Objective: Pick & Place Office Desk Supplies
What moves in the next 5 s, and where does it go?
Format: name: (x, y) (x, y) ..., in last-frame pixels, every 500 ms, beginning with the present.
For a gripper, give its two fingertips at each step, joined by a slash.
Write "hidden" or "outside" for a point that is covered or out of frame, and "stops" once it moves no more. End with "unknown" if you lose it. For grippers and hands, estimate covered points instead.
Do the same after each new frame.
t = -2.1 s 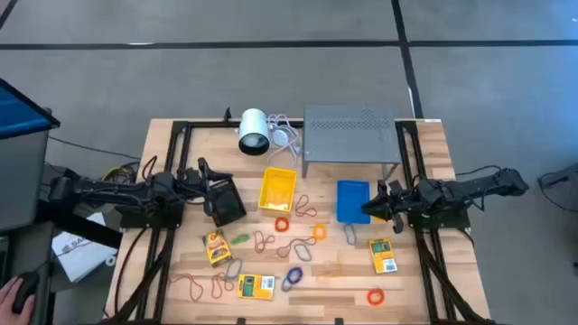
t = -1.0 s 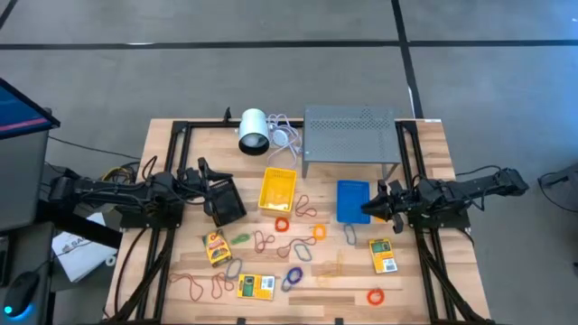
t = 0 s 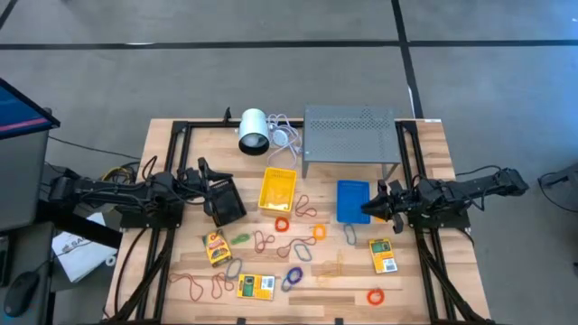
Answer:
robot's left gripper: (234, 176)/(235, 185) (234, 176)/(235, 184) (233, 176)/(235, 183) (231, 172)/(232, 180) (229, 171)/(230, 179) (227, 166)/(228, 174) (229, 169)/(231, 176) (231, 170)/(232, 178) stops
robot's right gripper: (361, 211)/(360, 208) (361, 211)/(360, 208) (361, 211)/(360, 207) (361, 204)/(360, 200) (370, 199)/(369, 195) (370, 191)/(370, 187) (380, 192)/(381, 189) (388, 203)/(394, 194) (384, 216)/(386, 208) (377, 226)/(381, 214) (379, 225)/(382, 215)

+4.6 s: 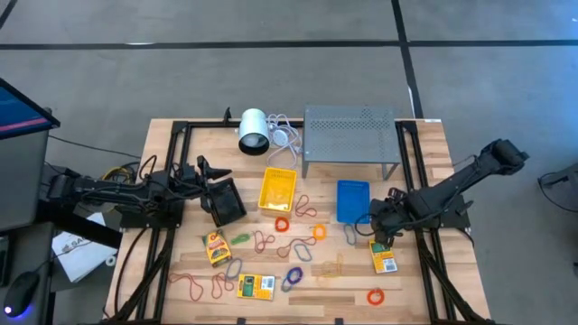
orange coiled hair tie: hidden hidden hidden hidden hidden (368, 200) (360, 200) (351, 201) (350, 202) (349, 205) (348, 208)
robot's right gripper: (377, 225)/(381, 213) (379, 224)/(383, 215) (377, 224)/(380, 216) (378, 221)/(379, 221) (385, 217)/(385, 217) (379, 206)/(379, 206) (359, 204)/(359, 204) (355, 205)/(355, 205) (353, 205)/(355, 200) (352, 208)/(359, 197) (357, 211)/(362, 203)

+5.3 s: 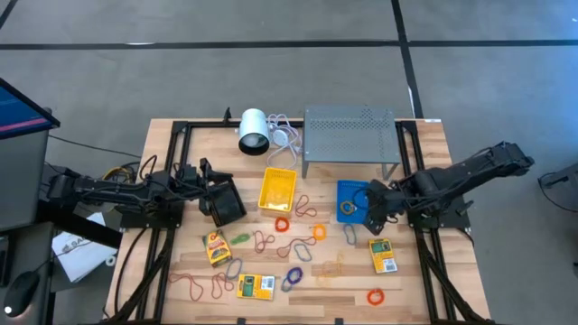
yellow rubber band: (331, 269) (331, 269) (331, 269) (331, 269) (331, 269) (331, 269) (331, 269) (327, 253) (316, 236) (306, 222) (301, 218)
robot's left gripper: (234, 176)/(234, 184) (234, 180)/(234, 188) (243, 183)/(243, 191) (252, 187)/(252, 195) (250, 189)/(251, 197) (250, 190)/(250, 198) (250, 190)/(250, 198) (250, 190)/(250, 198) (258, 195)/(257, 204) (269, 197)/(268, 206) (288, 201)/(287, 216)
robot's right gripper: (367, 216)/(373, 210) (379, 232)/(384, 226) (355, 257)/(357, 250) (344, 259)/(345, 251) (340, 264)/(339, 256) (341, 268)/(340, 261) (339, 260)/(339, 259) (333, 253)/(333, 253) (316, 231)/(316, 231) (306, 216)/(306, 216) (301, 213)/(301, 213)

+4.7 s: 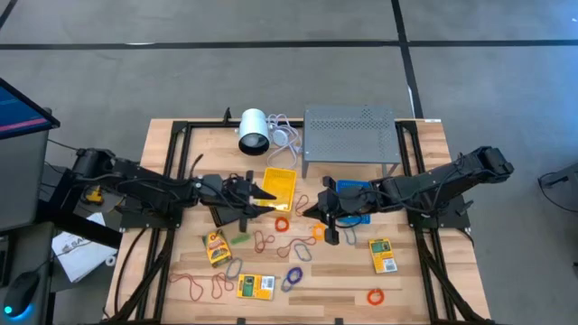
yellow rubber band: (303, 218) (300, 217) (298, 217) (298, 215) (294, 207) (281, 192) (276, 186) (276, 189) (276, 192) stops
robot's left gripper: (277, 200)/(277, 210) (295, 200)/(294, 217) (299, 201)/(299, 212) (298, 206)/(298, 206) (293, 194)/(293, 194) (279, 182)/(279, 182) (278, 178)/(278, 178) (275, 183)/(276, 187) (274, 178)/(278, 190) (255, 186)/(258, 196) (235, 230)/(234, 241)
robot's right gripper: (302, 214)/(302, 214) (300, 214)/(300, 214) (299, 214)/(299, 214) (298, 214)/(298, 212) (297, 213)/(299, 196) (306, 212)/(307, 200) (317, 231)/(317, 223) (318, 236)/(318, 228) stops

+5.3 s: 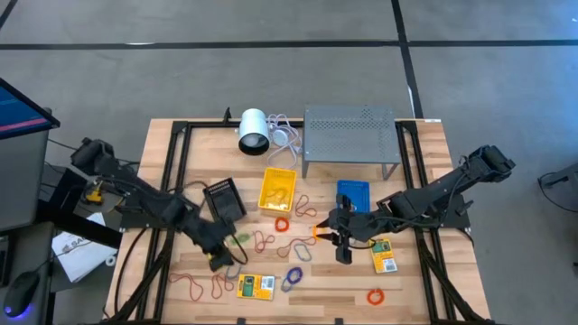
yellow crayon box: (256, 287) (256, 287) (256, 287) (256, 287) (256, 287) (256, 289) (257, 294) (259, 283) (252, 240) (235, 210) (222, 201)
robot's left gripper: (231, 258)/(234, 266) (237, 279)/(242, 283) (233, 283)/(239, 288) (232, 281)/(238, 285) (236, 284)/(243, 288) (238, 286)/(243, 289) (241, 290)/(241, 290) (249, 281)/(249, 281) (241, 242)/(241, 242) (225, 215)/(225, 215) (215, 202)/(215, 202)
robot's right gripper: (316, 236)/(317, 228) (324, 251)/(323, 243) (324, 260)/(322, 251) (324, 259)/(323, 250) (324, 259)/(323, 250) (324, 259)/(323, 250) (324, 259)/(323, 250) (324, 259)/(323, 250) (323, 257)/(322, 249) (318, 249)/(317, 241) (314, 242)/(314, 234)

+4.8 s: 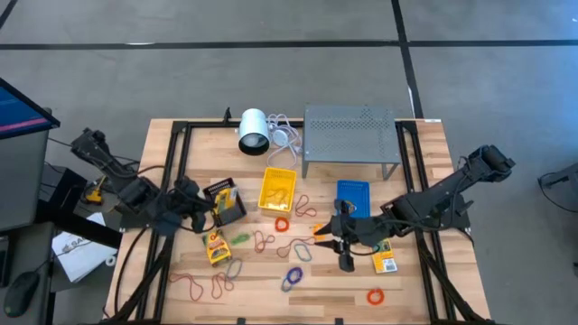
robot's left gripper: (217, 204)/(217, 204) (212, 199)/(212, 199) (212, 203)/(212, 203) (211, 205)/(214, 207) (214, 205)/(218, 210) (214, 213)/(217, 218) (232, 241)/(232, 247) (232, 245)/(232, 251) (230, 255)/(231, 260) (234, 263)/(235, 267) (239, 265)/(240, 270)

